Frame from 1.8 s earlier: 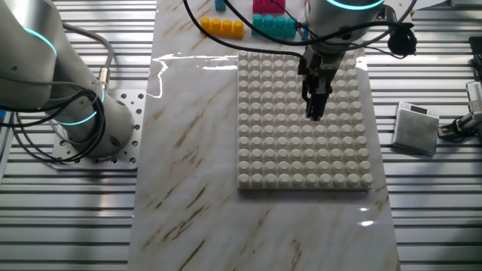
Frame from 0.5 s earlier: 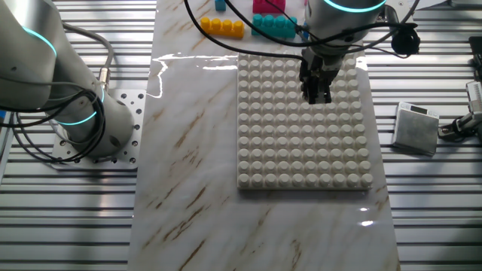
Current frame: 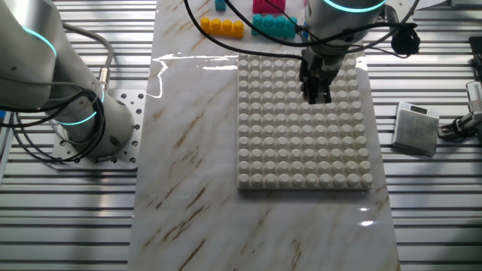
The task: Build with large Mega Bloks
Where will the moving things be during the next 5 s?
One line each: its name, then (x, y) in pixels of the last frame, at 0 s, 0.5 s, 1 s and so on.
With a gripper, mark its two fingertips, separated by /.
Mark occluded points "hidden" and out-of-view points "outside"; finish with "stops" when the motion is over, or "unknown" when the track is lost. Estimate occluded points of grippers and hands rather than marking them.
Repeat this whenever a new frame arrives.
gripper: (306, 98)/(306, 98) (306, 98)/(306, 98) (306, 98)/(306, 98) (306, 98)/(306, 98) (306, 98)/(306, 98) (306, 98)/(306, 98) (306, 98)/(306, 98) (306, 98)/(306, 98) (306, 98)/(306, 98) (306, 98)/(306, 98) (307, 108)/(307, 108)

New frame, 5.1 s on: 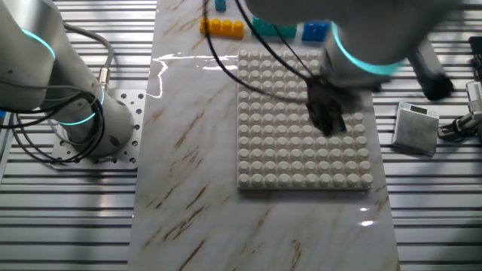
gripper: (313, 121)/(313, 121) (318, 131)/(318, 131) (319, 131)/(319, 131) (319, 126)/(319, 126) (311, 110)/(311, 110) (309, 96)/(309, 96) (309, 96)/(309, 96) (308, 96)/(308, 96) (307, 75)/(307, 75) (306, 54)/(306, 54) (306, 52)/(306, 52)

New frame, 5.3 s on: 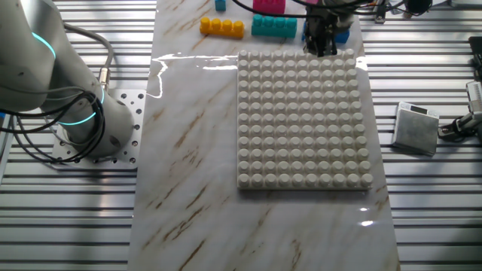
gripper: (306, 52)/(306, 52) (306, 52)/(306, 52) (305, 51)/(305, 51) (295, 37)/(295, 37) (287, 20)/(287, 20) (283, 20)/(283, 20) (284, 21)/(284, 21) (283, 21)/(283, 21) (285, 20)/(285, 20) (286, 17)/(286, 20) (290, 11)/(290, 18)

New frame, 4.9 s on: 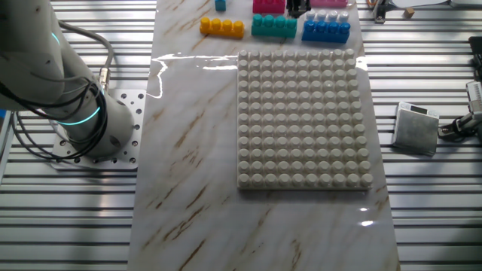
gripper: (289, 12)/(290, 18) (291, 10)/(291, 17) (287, 7)/(288, 19) (287, 7)/(288, 20) (287, 7)/(288, 20) (287, 10)/(288, 17) (286, 10)/(286, 16) (287, 10)/(287, 22) (286, 16)/(286, 27) (281, 17)/(281, 29) (279, 20)/(279, 31)

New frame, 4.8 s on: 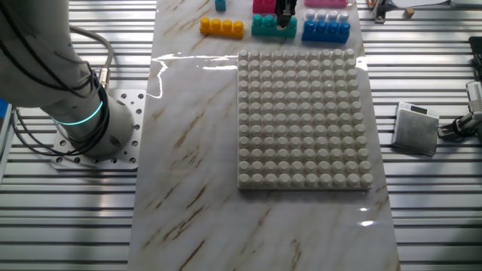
teal four-stud block: (274, 26) (274, 26) (279, 22) (283, 17) (286, 14) (287, 12) (287, 12) (287, 11) (287, 11) (287, 11) (287, 17)
gripper: (279, 19)/(279, 30) (279, 21)/(279, 32) (280, 23)/(280, 30) (284, 16)/(285, 24) (292, 9)/(293, 17) (291, 9)/(293, 17) (291, 8)/(293, 17) (291, 9)/(292, 17) (291, 8)/(293, 17) (291, 8)/(293, 17) (291, 13)/(292, 21)

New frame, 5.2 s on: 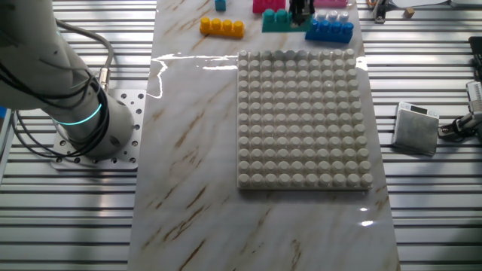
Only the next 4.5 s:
teal four-stud block: (287, 21) (299, 47) (304, 61) (303, 62) (303, 63) (304, 66) (309, 78) (309, 83) (310, 88) (310, 92)
gripper: (292, 21)/(294, 29) (304, 41)/(306, 51) (308, 56)/(311, 65) (308, 56)/(310, 66) (307, 56)/(310, 65) (310, 60)/(311, 69) (314, 73)/(315, 82) (314, 82)/(315, 91) (315, 84)/(316, 93) (316, 85)/(317, 94)

